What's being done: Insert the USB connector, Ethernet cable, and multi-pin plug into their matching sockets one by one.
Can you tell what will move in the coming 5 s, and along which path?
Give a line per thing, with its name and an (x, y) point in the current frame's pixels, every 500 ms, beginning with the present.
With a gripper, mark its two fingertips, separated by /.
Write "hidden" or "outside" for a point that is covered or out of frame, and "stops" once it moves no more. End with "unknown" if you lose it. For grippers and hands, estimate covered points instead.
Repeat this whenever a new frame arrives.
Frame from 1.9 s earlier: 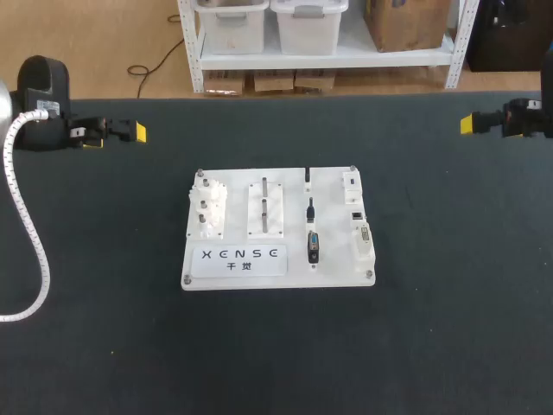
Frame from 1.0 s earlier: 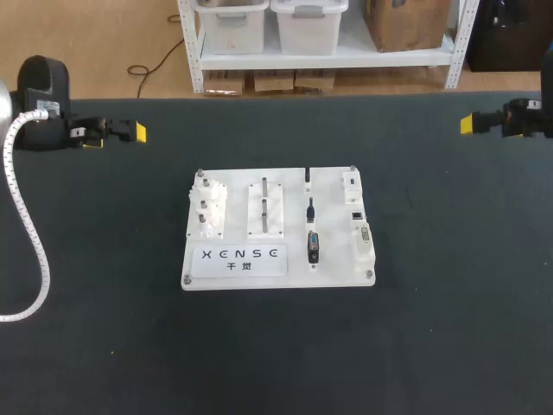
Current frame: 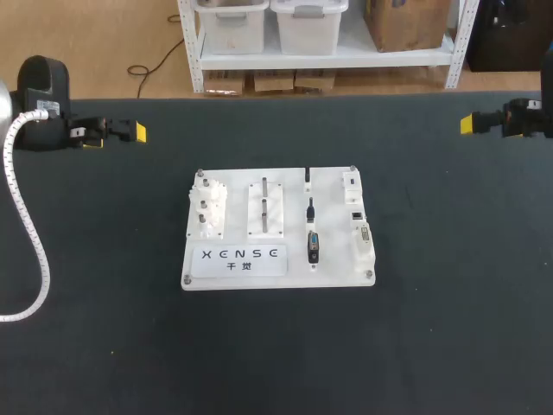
robot's right gripper: (465, 129)/(504, 131) (439, 124)/(480, 126) (372, 140)/(422, 148) (313, 149)/(367, 152) (306, 150)/(359, 149) (297, 161)/(349, 162) (290, 175)/(340, 175) (291, 173)/(341, 172) (291, 172)/(340, 171) (291, 175)/(331, 173) (298, 178)/(319, 177)

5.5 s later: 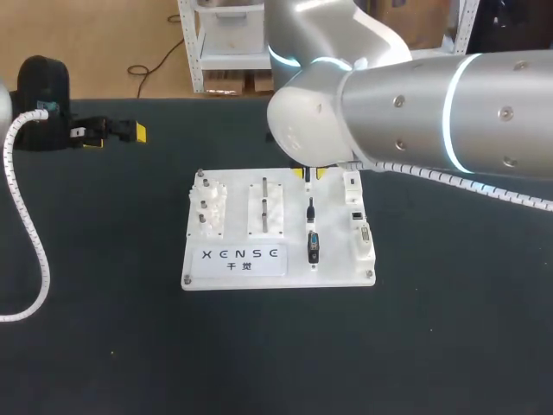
small black USB connector: (308, 175) (308, 175) (308, 167) (332, 167) (349, 169) (353, 172) stops
robot's right gripper: (306, 177)/(319, 176) (308, 177)/(312, 176) (306, 168)/(311, 168) (334, 167)/(339, 167) (351, 171)/(356, 171) (353, 174)/(358, 174) (353, 175)/(358, 175) (352, 176)/(357, 176) (356, 179)/(360, 179) (345, 176)/(361, 176) (301, 180)/(353, 182)

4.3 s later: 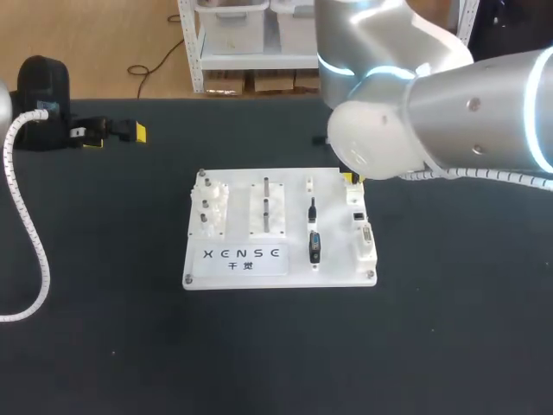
black Ethernet plug: (312, 210) (310, 210) (310, 210) (310, 210) (311, 210) (316, 200) (344, 199) (354, 201) (358, 203) (358, 207) (360, 208)
robot's right gripper: (355, 181)/(360, 181) (322, 166)/(360, 168) (295, 201)/(348, 203) (302, 213)/(334, 213) (308, 215)/(321, 215) (309, 203)/(317, 202) (345, 204)/(353, 204) (357, 206)/(365, 205) (357, 208)/(364, 207) (357, 211)/(364, 210) (359, 212)/(368, 212)

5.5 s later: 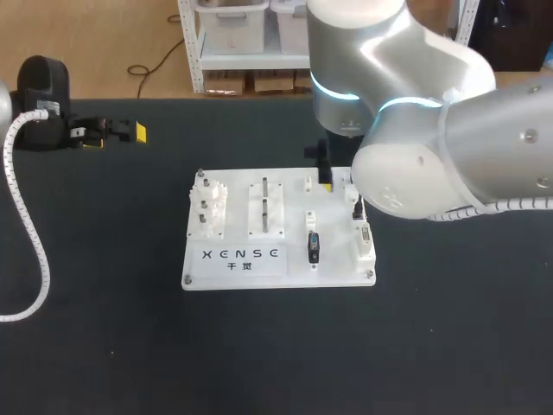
black and blue multi-pin plug: (313, 247) (313, 247) (313, 247) (316, 240) (319, 234) (325, 228) (340, 227) (356, 226) (369, 226) stops
robot's right gripper: (335, 190)/(369, 191) (296, 226)/(351, 223) (293, 243)/(342, 241) (308, 250)/(326, 249) (312, 247)/(321, 246) (323, 227)/(333, 226) (351, 223)/(361, 222) (363, 224)/(374, 223) stops

